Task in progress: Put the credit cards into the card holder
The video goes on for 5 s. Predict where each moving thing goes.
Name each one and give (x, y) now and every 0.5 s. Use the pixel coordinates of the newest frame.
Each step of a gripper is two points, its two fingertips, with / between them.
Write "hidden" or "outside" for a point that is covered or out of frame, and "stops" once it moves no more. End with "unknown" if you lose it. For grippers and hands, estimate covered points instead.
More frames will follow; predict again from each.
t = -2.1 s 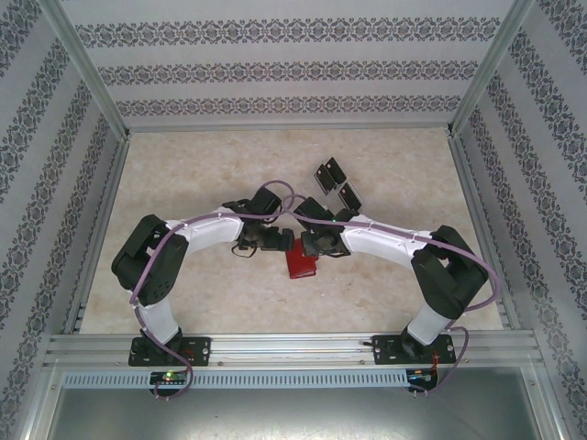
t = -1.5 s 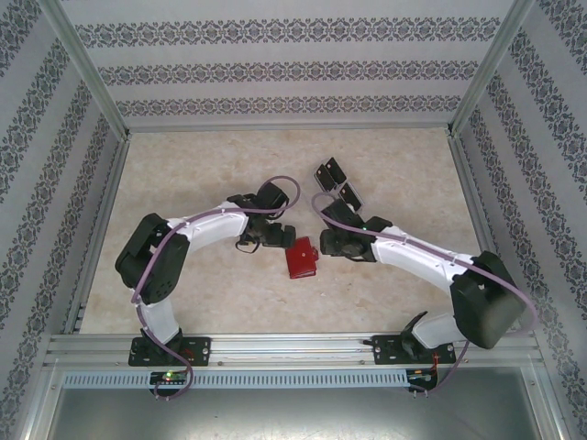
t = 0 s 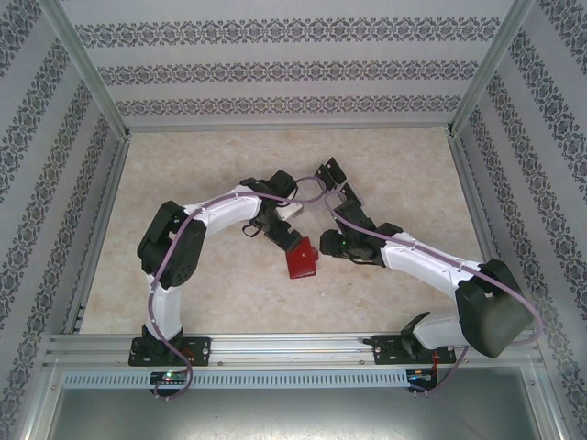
robot's right gripper: (325, 245)/(338, 246) (314, 248)/(327, 249) (307, 243)/(320, 242) (307, 248)/(319, 245) (309, 249)/(320, 246) (315, 246)/(320, 245) (317, 245)/(320, 244) (316, 245)/(321, 244) (316, 245)/(322, 244) (311, 250)/(319, 248) (312, 249)/(317, 247)

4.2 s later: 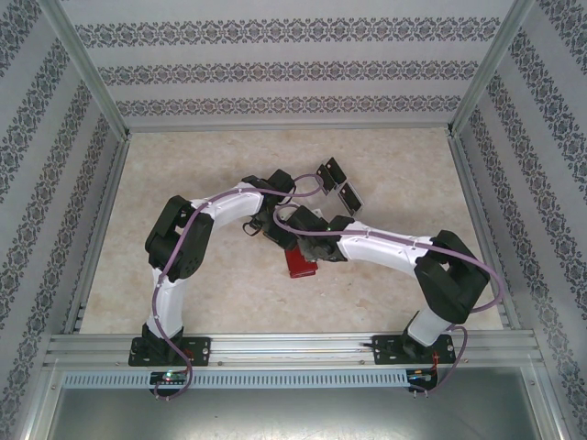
robot's right gripper: (312, 248)/(320, 246) (312, 250)/(318, 248) (312, 248)/(317, 247) (312, 248)/(317, 246) (314, 247)/(315, 247) (306, 249)/(307, 249) stops

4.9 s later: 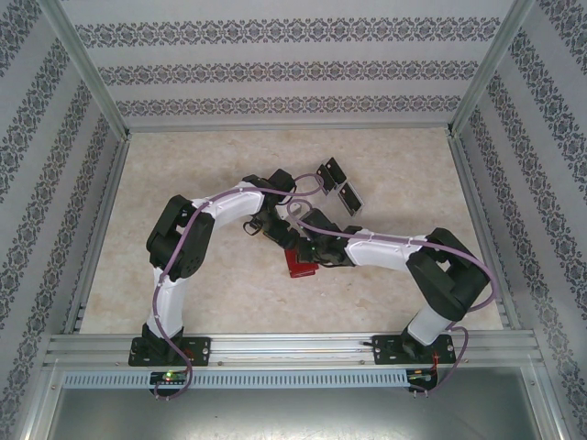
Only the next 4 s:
robot's left gripper: (268, 233)/(289, 247) (268, 233)/(289, 246) (268, 233)/(289, 247) (268, 233)/(289, 246) (267, 226)/(291, 241) (213, 172)/(247, 176) (150, 203)/(185, 198) (165, 214)/(197, 212) (173, 208)/(204, 208)
robot's right gripper: (303, 253)/(304, 253) (306, 250)/(306, 250) (306, 250)/(307, 250) (306, 245)/(316, 247) (315, 245)/(335, 249) (364, 204)/(396, 215) (420, 203)/(453, 217) (398, 202)/(431, 210) (385, 201)/(417, 204)

